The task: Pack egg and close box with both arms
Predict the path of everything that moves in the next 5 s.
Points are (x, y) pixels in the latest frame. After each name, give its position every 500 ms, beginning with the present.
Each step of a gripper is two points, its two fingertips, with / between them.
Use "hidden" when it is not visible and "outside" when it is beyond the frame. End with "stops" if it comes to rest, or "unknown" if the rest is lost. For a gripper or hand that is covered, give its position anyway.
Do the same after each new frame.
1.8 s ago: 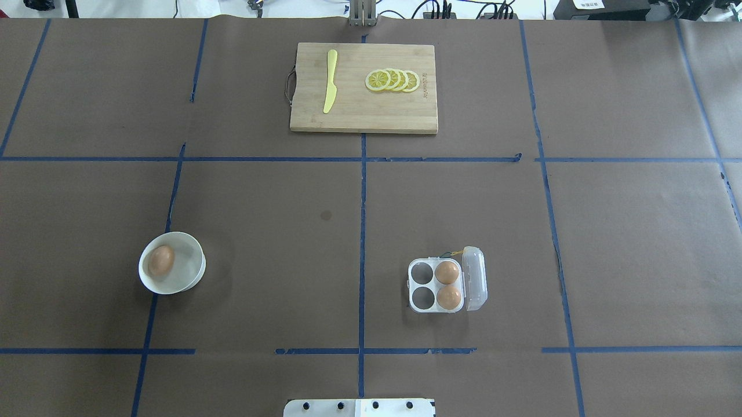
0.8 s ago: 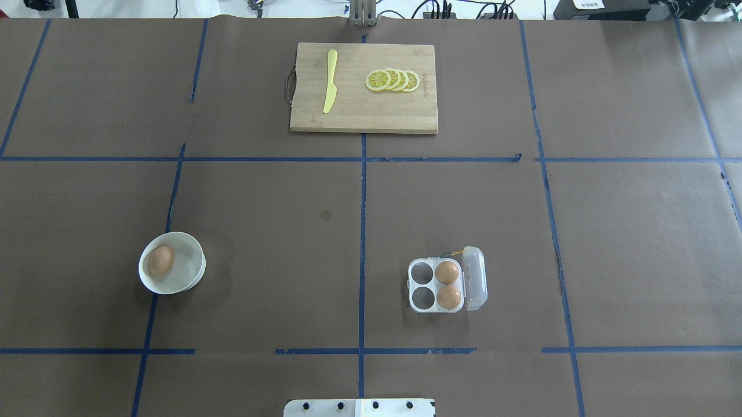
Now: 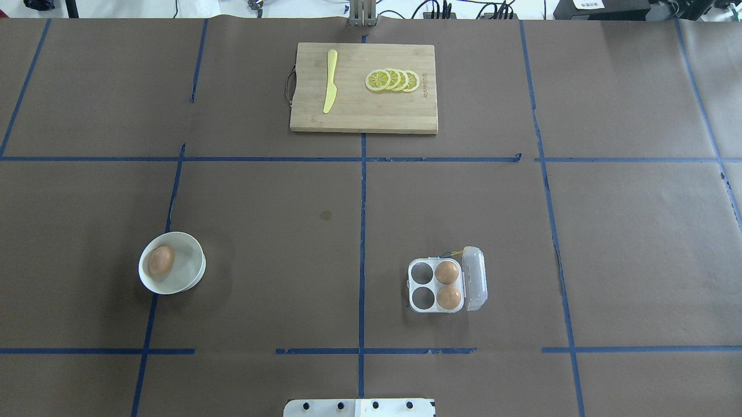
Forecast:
brown egg: (161, 259) (161, 259) (161, 259) (161, 259) (161, 259) (161, 259) (161, 259) (162, 259) (170, 260) (176, 263) (182, 267)
robot's left gripper: outside outside (23, 124)/(53, 151) (82, 168)/(105, 192) (125, 212)/(154, 227) (150, 244)/(179, 255) (152, 252)/(180, 262) (151, 253)/(179, 263) (162, 254)/(189, 264) (166, 257)/(192, 267) (170, 265)/(196, 276)

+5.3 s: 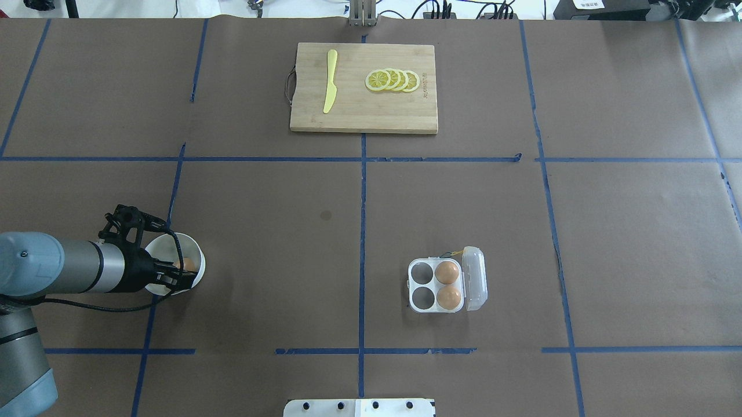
brown egg: (184, 268) (181, 258) (185, 203) (268, 168) (340, 194) (405, 253) (423, 269) (429, 279) (426, 279) (423, 273) (423, 273)
robot's left gripper: (175, 268)/(195, 276) (176, 256)/(193, 264) (184, 194)/(199, 209) (270, 151)/(284, 169) (350, 187)/(363, 207) (409, 242)/(422, 263) (428, 266)/(441, 287) (431, 267)/(443, 289) (425, 261)/(447, 298) (418, 245)/(443, 286) (382, 197)/(405, 236)

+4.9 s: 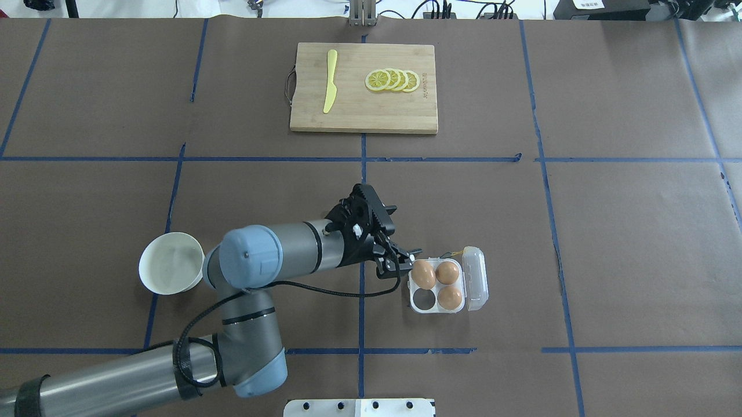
robot's left gripper: (390, 206)/(413, 245) (298, 138)/(327, 172) (127, 65)/(168, 94) outside outside outside outside outside stops
robot's right gripper: outside outside outside outside outside (664, 177)/(700, 166) (579, 219)/(595, 218) (472, 246)/(481, 246) (446, 249)/(457, 250) (473, 240)/(488, 239) (562, 214)/(586, 209)

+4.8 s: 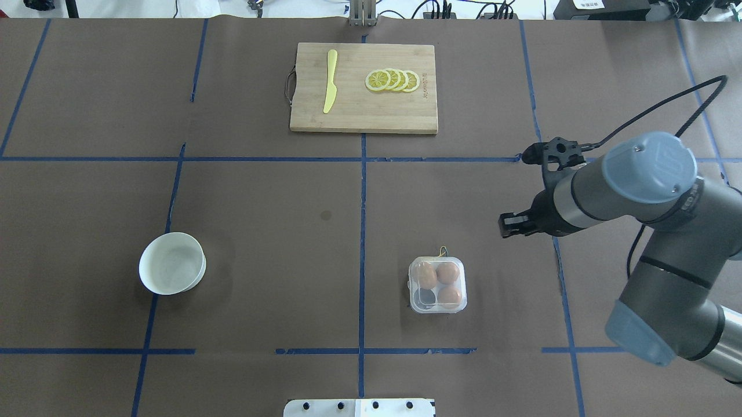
robot's right gripper: (523, 227)/(541, 225) (623, 195)/(662, 184) outside outside outside outside outside outside stops

